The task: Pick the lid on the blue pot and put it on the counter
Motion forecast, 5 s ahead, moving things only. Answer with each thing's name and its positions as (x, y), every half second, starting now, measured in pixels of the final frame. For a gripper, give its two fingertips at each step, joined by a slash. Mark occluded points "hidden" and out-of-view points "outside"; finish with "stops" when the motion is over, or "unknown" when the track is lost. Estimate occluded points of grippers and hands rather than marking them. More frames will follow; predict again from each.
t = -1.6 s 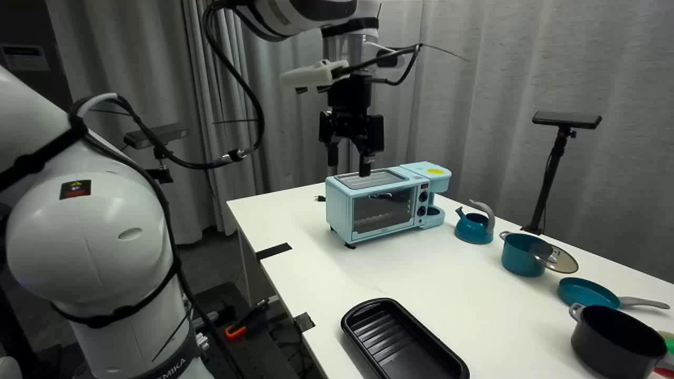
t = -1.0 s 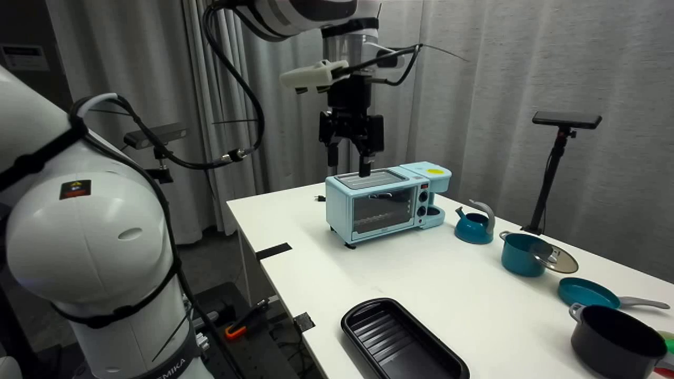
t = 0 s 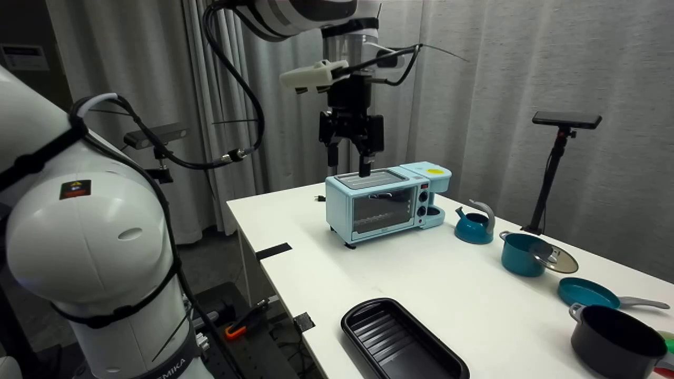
gripper: (365, 175)/(336, 166) (365, 175)/(336, 166) (366, 175)/(337, 166) (386, 169)/(356, 160) (414, 163)/(384, 155) (465, 157)/(432, 150) (493, 157)/(457, 150) (492, 159)/(456, 152) (512, 156)/(474, 150) (526, 178)/(488, 169) (556, 201)/(521, 188)

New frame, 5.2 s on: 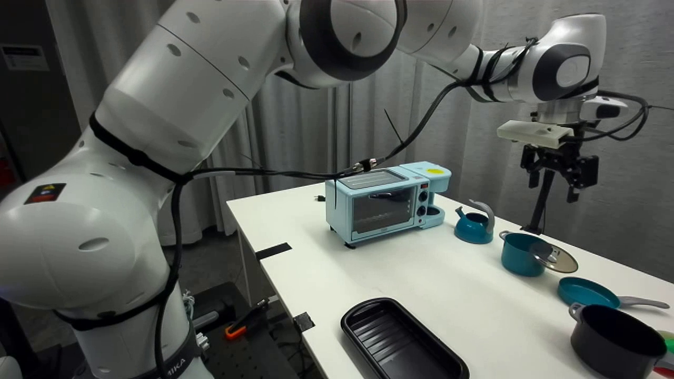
gripper: (572, 202)/(536, 189) (578, 203)/(542, 189) (575, 217)/(537, 204) (596, 227)/(550, 213) (586, 235)/(542, 221) (587, 234)/(542, 220) (575, 235)/(534, 221) (550, 265)/(515, 249) (558, 260)/(522, 245) (554, 252)/(519, 237) (548, 248)/(515, 234)

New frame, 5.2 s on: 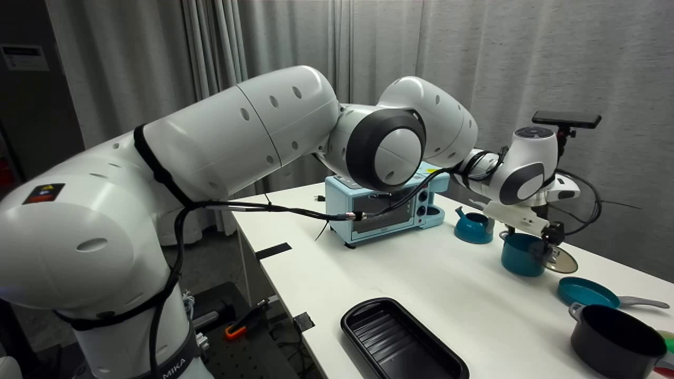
glass pot lid: (554, 258) (552, 257) (548, 257) (547, 260) (546, 263) (537, 271) (528, 281) (519, 290) stops
gripper: (545, 249)/(513, 235) (544, 250)/(515, 237) (535, 250)/(524, 245) (529, 247)/(528, 246) (539, 242)/(538, 242) (572, 258)/(571, 257) (599, 273)/(597, 272) (620, 268)/(593, 260) (644, 241)/(590, 229) (643, 223)/(585, 211) (645, 217)/(584, 205)

